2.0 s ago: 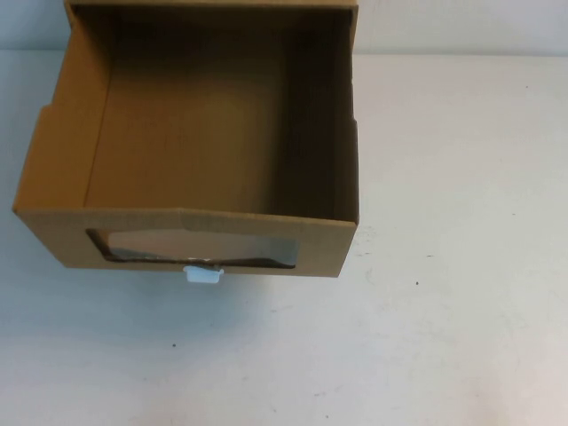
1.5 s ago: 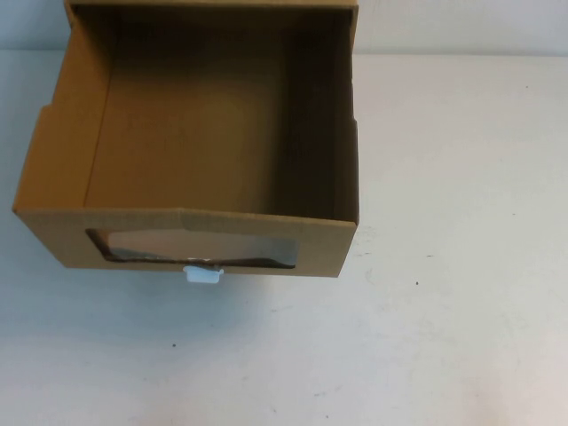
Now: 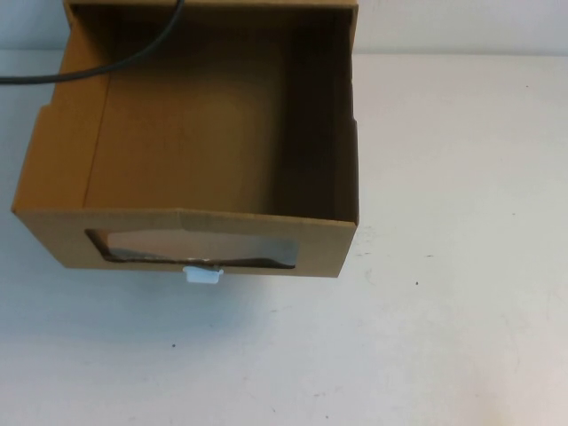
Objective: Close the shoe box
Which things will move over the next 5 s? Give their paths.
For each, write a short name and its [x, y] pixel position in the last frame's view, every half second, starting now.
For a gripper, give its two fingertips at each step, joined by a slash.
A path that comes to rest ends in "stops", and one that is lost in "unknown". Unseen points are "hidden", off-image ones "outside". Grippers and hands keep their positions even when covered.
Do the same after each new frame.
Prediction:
brown cardboard shoe box drawer: [197, 142] [197, 142] [197, 142] [197, 142] [197, 142] [198, 137] [204, 114] [210, 91] [215, 79] [216, 70] [216, 68]
black robot gripper: outside outside outside [463, 312]/[464, 332] [302, 278]/[309, 298] [176, 268]/[185, 290] [176, 189]/[183, 210] [176, 109]/[181, 130] [173, 76]/[179, 96] [179, 66]/[185, 86] [183, 44]/[188, 65]

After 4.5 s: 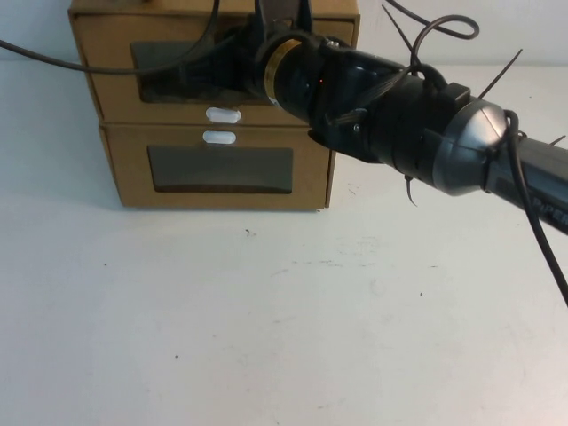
brown cardboard shoe box drawer: [216, 70] [216, 68] [214, 59] stops
black robot gripper: [179, 66]/[185, 86] [183, 44]/[188, 65] [303, 60]/[308, 83] [461, 93]/[469, 120] outside outside [535, 408]/[532, 423] outside outside outside outside

